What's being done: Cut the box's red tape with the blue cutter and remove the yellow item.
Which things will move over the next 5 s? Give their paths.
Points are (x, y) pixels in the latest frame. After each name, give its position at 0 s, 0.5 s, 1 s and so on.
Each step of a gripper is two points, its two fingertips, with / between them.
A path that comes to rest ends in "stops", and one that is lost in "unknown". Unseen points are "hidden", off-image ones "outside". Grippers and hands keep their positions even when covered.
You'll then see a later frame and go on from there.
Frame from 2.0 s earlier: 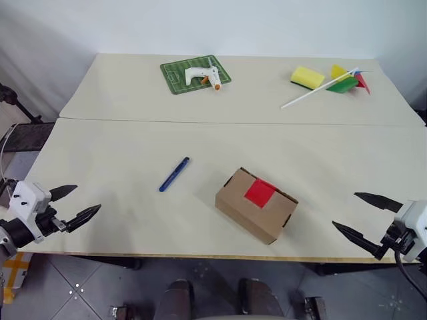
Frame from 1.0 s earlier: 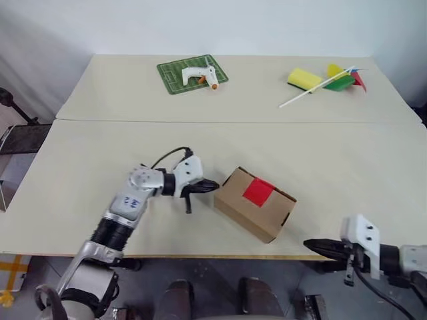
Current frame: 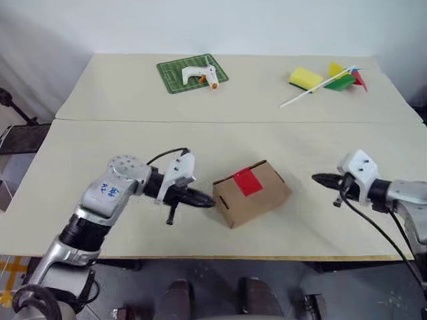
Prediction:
cardboard box with red tape: (252, 193) (257, 191) (262, 189) (269, 187) (271, 189) (262, 187) (266, 189) stops
blue cutter: hidden hidden (173, 174) (173, 174) (176, 173) (168, 176) (171, 175) (172, 175) (177, 180) (190, 202) (204, 224)
left gripper: (216, 203)/(215, 205) (226, 178)/(226, 180) (228, 169)/(228, 171) (245, 189)/(245, 191) (249, 197)/(249, 199) (153, 138)/(165, 156) (54, 201)/(77, 217) (136, 174)/(158, 188) (167, 175)/(187, 186) (195, 199)/(208, 207) (224, 223)/(228, 228)
right gripper: (312, 176)/(312, 178) (292, 208)/(292, 210) (288, 218)/(288, 220) (290, 184)/(290, 186) (291, 178)/(291, 180) (320, 160)/(313, 187) (282, 169)/(277, 213) (295, 163)/(285, 203) (295, 169)/(282, 206) (283, 205)/(275, 233) (272, 241)/(269, 260)

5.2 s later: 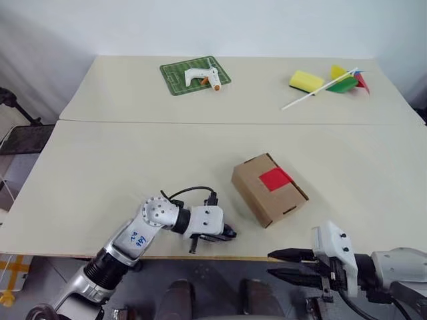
blue cutter: (209, 233) (209, 231) (208, 231) (210, 230) (212, 229) (212, 224) (214, 225) (217, 224) (223, 225) (211, 216) (204, 211)
left gripper: (236, 233)/(236, 237) (204, 213)/(205, 238) (197, 215)/(198, 243) (204, 226)/(204, 241) (206, 226)/(207, 234) (205, 210)/(209, 230) (198, 211)/(204, 231) (207, 217)/(210, 230) (218, 225)/(220, 231) (205, 208)/(206, 218) (198, 198)/(198, 214)
right gripper: (268, 255)/(267, 271) (267, 248)/(267, 252) (268, 239)/(268, 241) (269, 235)/(269, 238) (269, 232)/(269, 235) (270, 229)/(270, 232) (274, 228)/(274, 231) (269, 235)/(269, 238) (263, 239)/(263, 242) (271, 234)/(271, 237) (276, 227)/(276, 230)

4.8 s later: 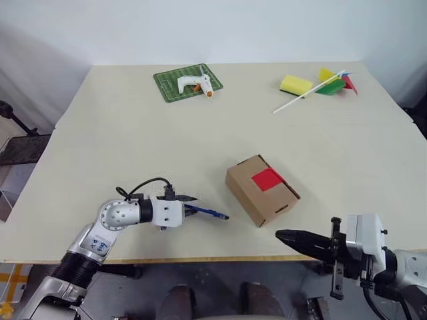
blue cutter: (204, 211) (205, 212) (206, 214) (205, 214) (204, 216) (208, 219) (213, 224) (224, 231) (234, 238) stops
left gripper: (198, 199)/(198, 211) (197, 197)/(198, 220) (199, 200)/(199, 230) (197, 204)/(191, 234) (198, 209)/(195, 226) (202, 214)/(199, 224) (207, 219)/(205, 227) (217, 227)/(216, 234) (227, 234)/(227, 242) stops
right gripper: (276, 232)/(276, 235) (277, 221)/(277, 223) (277, 215)/(277, 218) (277, 215)/(277, 217) (278, 216)/(278, 218) (273, 221)/(273, 224) (262, 231)/(262, 233) (260, 234)/(260, 237) (257, 238)/(258, 241) (251, 238)/(251, 241) (248, 231)/(249, 235)

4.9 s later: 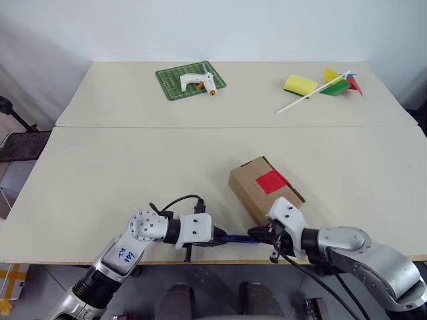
blue cutter: (234, 239) (234, 239) (234, 239) (234, 239) (239, 221) (244, 204) (249, 192) (258, 186) (267, 180) (294, 167) (318, 150)
left gripper: (227, 234)/(227, 242) (228, 234)/(228, 242) (228, 234)/(228, 242) (227, 234)/(227, 242) (229, 216)/(229, 225) (232, 199)/(232, 208) (237, 187)/(237, 197) (210, 175)/(213, 187) (183, 164)/(189, 177) (170, 158)/(177, 168) (240, 157)/(241, 160)
right gripper: (248, 231)/(248, 234) (250, 233)/(250, 237) (252, 237)/(253, 242) (236, 237)/(237, 240) (244, 219)/(244, 222) (252, 201)/(252, 205) (256, 189)/(256, 193) (266, 184)/(266, 187) (276, 179)/(276, 182) (303, 167)/(303, 170) (322, 150)/(322, 153)

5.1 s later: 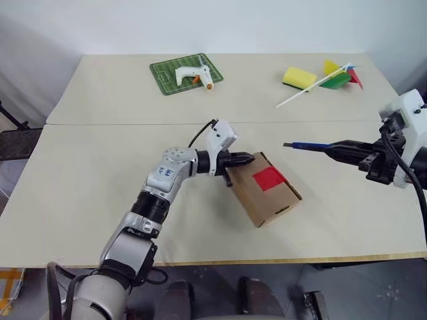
blue cutter: (319, 147) (306, 157) (300, 165) (302, 161) (301, 161) (300, 162) (298, 163) (297, 164) (298, 166) (303, 170) (299, 169)
left gripper: (255, 157)/(255, 159) (260, 164)/(260, 166) (260, 167)/(260, 169) (259, 168)/(259, 170) (259, 169)/(259, 171) (259, 170)/(259, 172) (259, 171)/(259, 173) (259, 171)/(259, 173) (259, 172)/(259, 174) (260, 174)/(260, 176) (258, 176)/(258, 178)
right gripper: (322, 147)/(322, 151) (308, 157)/(308, 160) (302, 165)/(302, 169) (304, 161)/(304, 164) (302, 162)/(302, 165) (301, 162)/(301, 166) (299, 164)/(299, 167) (298, 165)/(298, 169) (299, 167)/(299, 170) (305, 172)/(305, 175) (301, 169)/(301, 173)

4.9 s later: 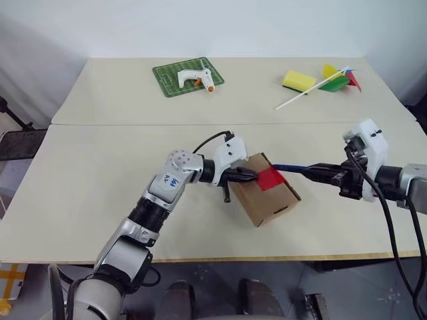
blue cutter: (299, 169) (298, 167) (303, 170) (306, 177) (306, 181) (302, 180) (305, 180) (312, 182) (338, 174) (360, 163) (356, 169)
left gripper: (258, 175)/(258, 177) (260, 177)/(260, 179) (261, 178)/(261, 180) (262, 180)/(262, 182) (261, 180)/(261, 182) (260, 181)/(260, 183) (261, 181)/(261, 183) (260, 182)/(260, 184) (257, 180)/(257, 182) (241, 156)/(241, 158) (217, 179)/(217, 181)
right gripper: (301, 170)/(301, 173) (300, 167)/(300, 171) (306, 176)/(306, 179) (314, 189)/(314, 192) (312, 198)/(313, 200) (308, 196)/(309, 198) (313, 196)/(314, 198) (322, 199)/(323, 201) (350, 192)/(350, 194) (359, 180)/(359, 182) (351, 170)/(345, 176)

